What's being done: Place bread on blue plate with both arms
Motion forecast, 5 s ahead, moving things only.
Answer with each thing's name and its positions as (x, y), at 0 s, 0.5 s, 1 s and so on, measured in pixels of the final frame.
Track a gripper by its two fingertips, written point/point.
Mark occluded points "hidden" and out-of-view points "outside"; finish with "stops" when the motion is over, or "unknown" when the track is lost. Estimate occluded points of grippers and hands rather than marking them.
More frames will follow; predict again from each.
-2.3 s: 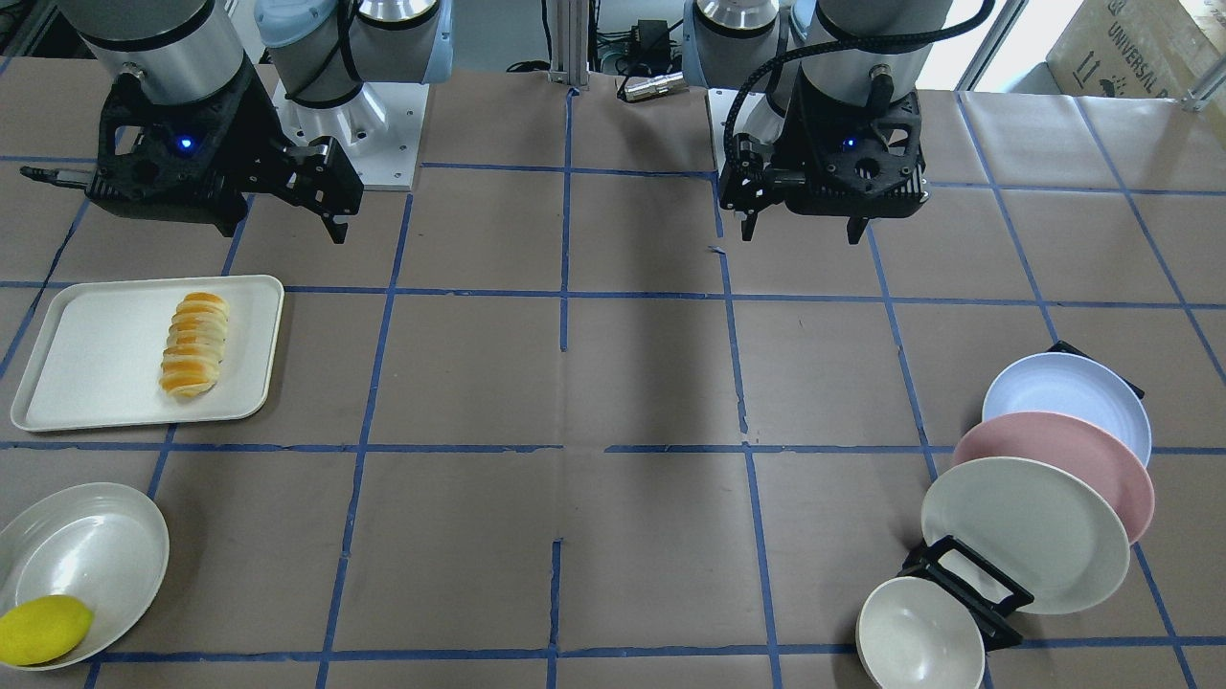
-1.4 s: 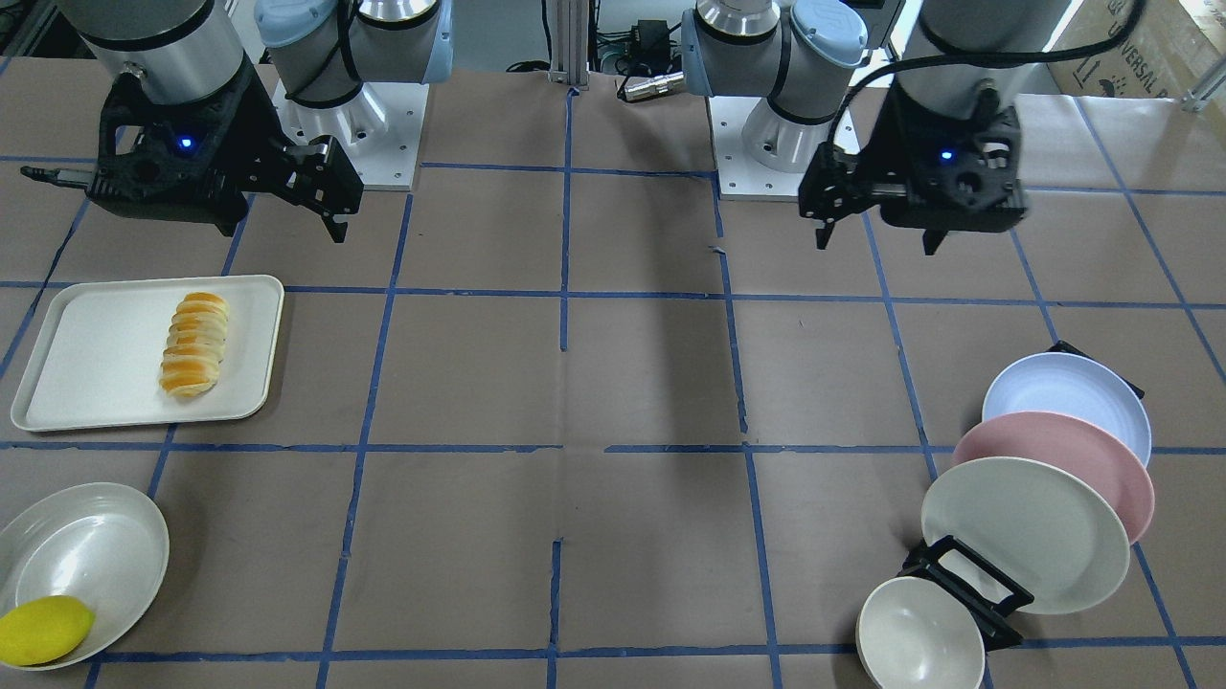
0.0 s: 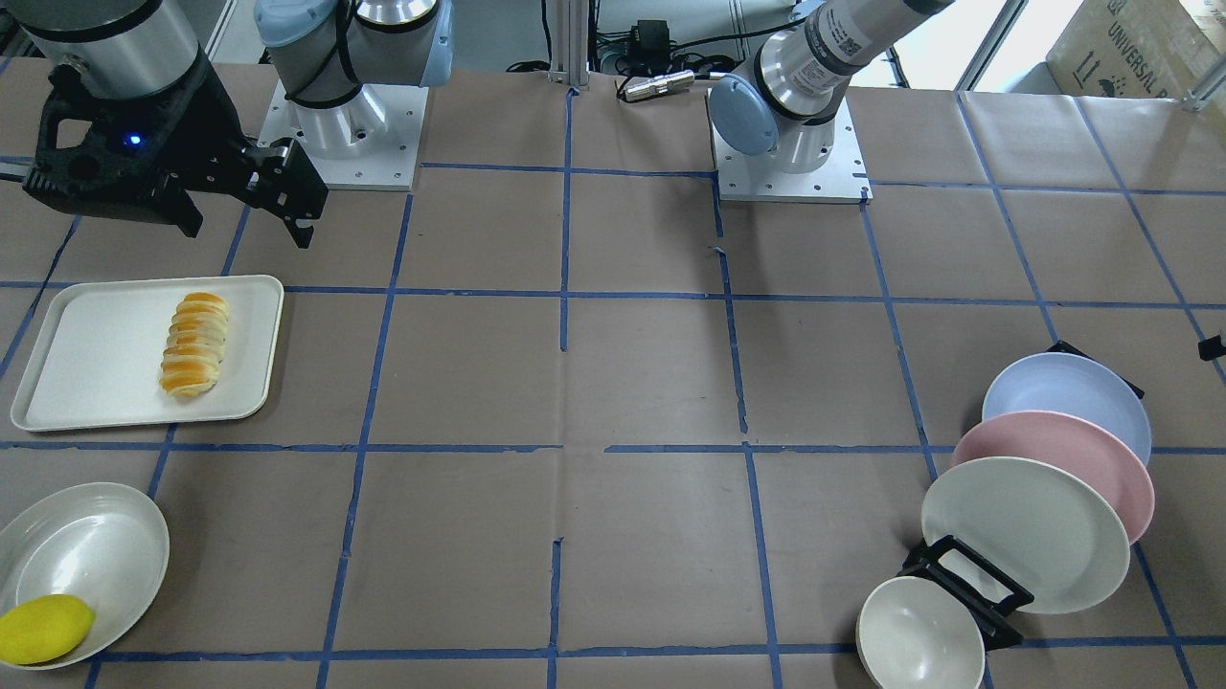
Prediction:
golden bread loaf: (195, 343) (195, 343) (195, 343) (195, 343) (195, 343) (195, 343) (185, 345) (161, 347) (90, 321) (77, 307) (179, 314)
blue plate: (1067, 411) (1067, 411) (1066, 410) (1064, 406) (1084, 387) (1109, 365) (1107, 313) (1068, 241) (875, 265) (725, 300) (660, 355)
robot's left gripper: outside/(1200, 355) (1188, 457)/(1146, 427) (1134, 463)/(1101, 436) (1110, 451)/(1101, 443) (1127, 440)/(1122, 436) (1166, 402)/(1161, 398) (1193, 333)/(1188, 328) (1139, 259)/(1133, 255) (947, 260)/(940, 256) (751, 325)/(744, 321) (648, 399)/(641, 396)
robot's right gripper: (301, 243)/(199, 232) (209, 288)/(110, 290) (172, 325)/(90, 330) (219, 337)/(154, 341) (225, 337)/(163, 341) (230, 333)/(172, 336) (210, 334)/(193, 336) (173, 336)/(161, 336) (91, 312)/(76, 312) (72, 283)/(61, 283) (168, 277)/(156, 276)

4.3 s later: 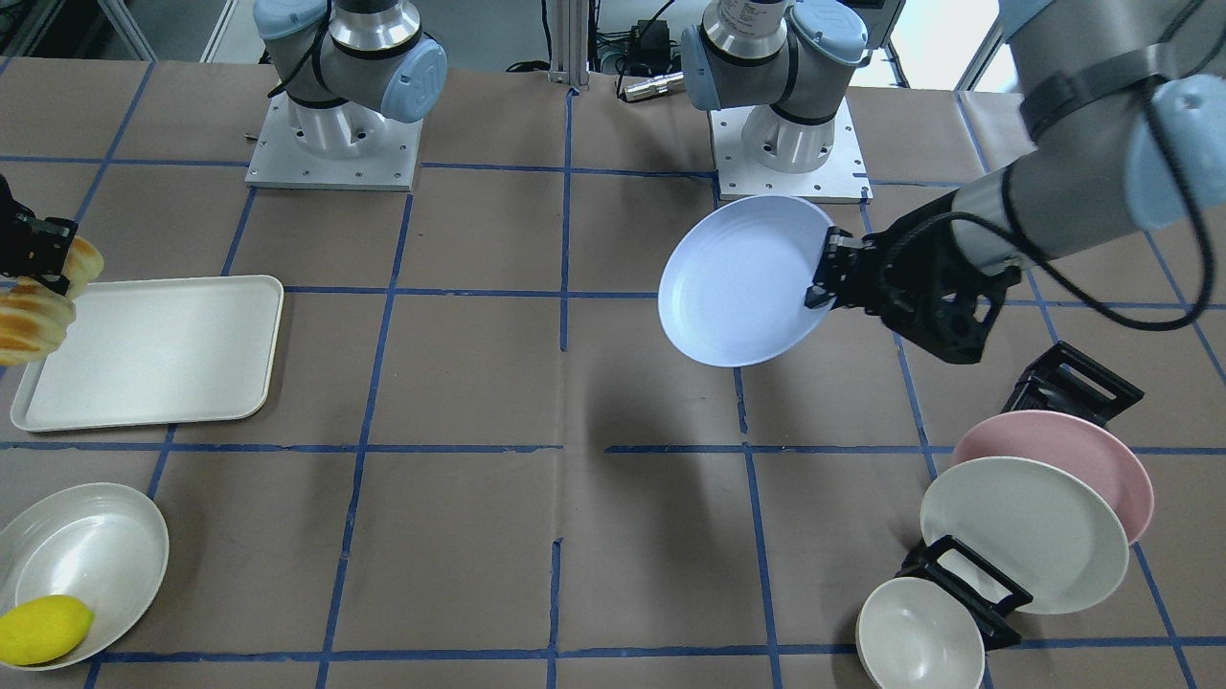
golden bread loaf: (42, 304) (144, 312) (247, 319) (346, 331) (424, 380) (502, 429) (555, 454) stops
blue plate: (747, 281) (682, 336) (617, 391) (560, 441) (563, 445) stops
robot's left gripper: (812, 303)/(805, 299) (672, 375)/(665, 372) (622, 432)/(615, 429) (654, 444)/(613, 429) (774, 375)/(696, 354) (887, 258)/(794, 249) (894, 236)/(800, 228) (891, 222)/(797, 215) stops
robot's right gripper: (62, 290)/(51, 290) (127, 277)/(115, 276) (265, 285)/(254, 285) (355, 308)/(345, 309) (429, 349)/(420, 351) (516, 409)/(508, 411) (556, 440)/(549, 442) (566, 444)/(558, 446) (568, 436)/(560, 438) (589, 429)/(549, 435) (604, 424)/(535, 434)

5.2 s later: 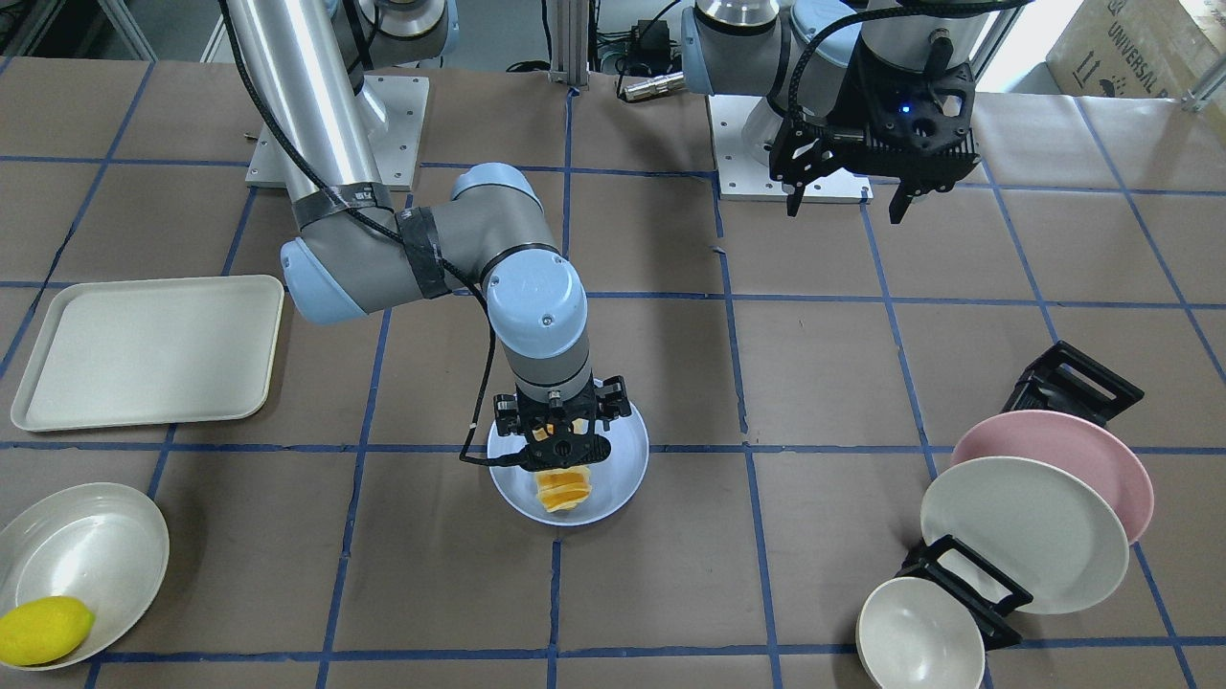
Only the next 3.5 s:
robot's left gripper: (888, 218)/(795, 211) (885, 215)/(792, 208) (889, 229)/(795, 222) (898, 268)/(800, 261) stops
robot's right gripper: (602, 423)/(533, 433) (568, 413)/(487, 420) (478, 426)/(378, 426) (292, 405)/(178, 387) (255, 325)/(143, 301) (313, 267)/(210, 250) (343, 224)/(248, 211) (341, 214)/(247, 201)

